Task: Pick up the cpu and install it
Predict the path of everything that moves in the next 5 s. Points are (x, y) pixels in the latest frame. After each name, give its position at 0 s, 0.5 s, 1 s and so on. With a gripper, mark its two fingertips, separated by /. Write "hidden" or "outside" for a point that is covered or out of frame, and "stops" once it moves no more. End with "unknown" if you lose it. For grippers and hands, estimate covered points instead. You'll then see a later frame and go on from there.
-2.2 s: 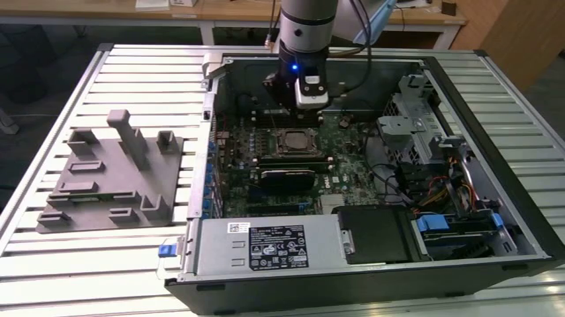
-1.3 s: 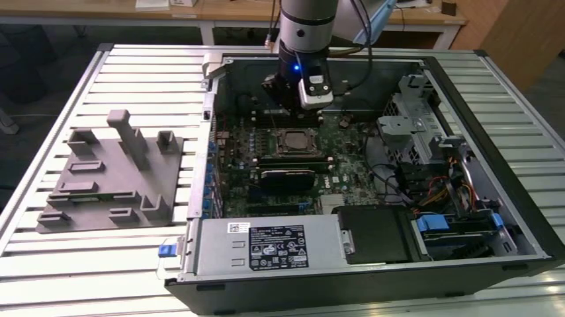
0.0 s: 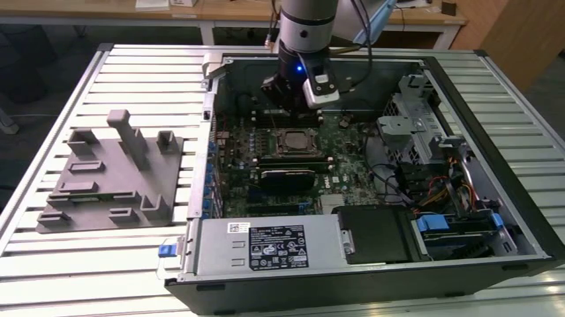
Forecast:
gripper: (293, 127)/(293, 127) (293, 128)/(292, 128) (292, 128)/(291, 128) (287, 128)/(287, 128) (286, 127)/(286, 127) (286, 126)/(286, 126) (286, 126)/(285, 126) (285, 126)/(285, 126) (282, 126)/(282, 126) (278, 126)/(278, 126) (276, 126)/(276, 126)

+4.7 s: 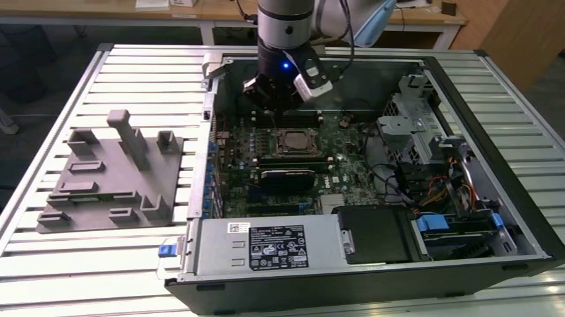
gripper: (278, 126)/(277, 126) (274, 126)/(274, 126) (270, 126)/(270, 126) (267, 126)/(267, 126) (265, 125)/(265, 125) (265, 122)/(265, 122) (264, 120)/(263, 120) stops

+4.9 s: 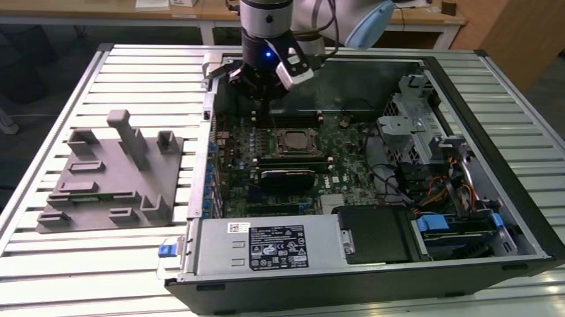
thin metal CPU socket lever: (273, 118) (274, 117) (274, 117) (275, 117) (275, 117) (276, 117) (277, 117) (278, 117) (278, 117) (281, 118) (290, 122)
gripper: (265, 116)/(265, 116) (267, 116)/(267, 116) (269, 116)/(268, 116) (269, 116)/(269, 116) (270, 116)/(270, 116) (271, 116)/(271, 116) (272, 116)/(272, 116) stops

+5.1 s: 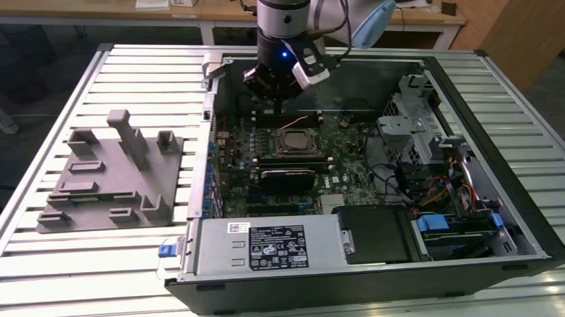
gripper: (277, 116)/(277, 116) (278, 115)/(278, 115) (279, 115)/(279, 115) (282, 117)/(282, 117) (288, 118)/(288, 118) (292, 118)/(291, 118) (293, 120)/(293, 120) stops

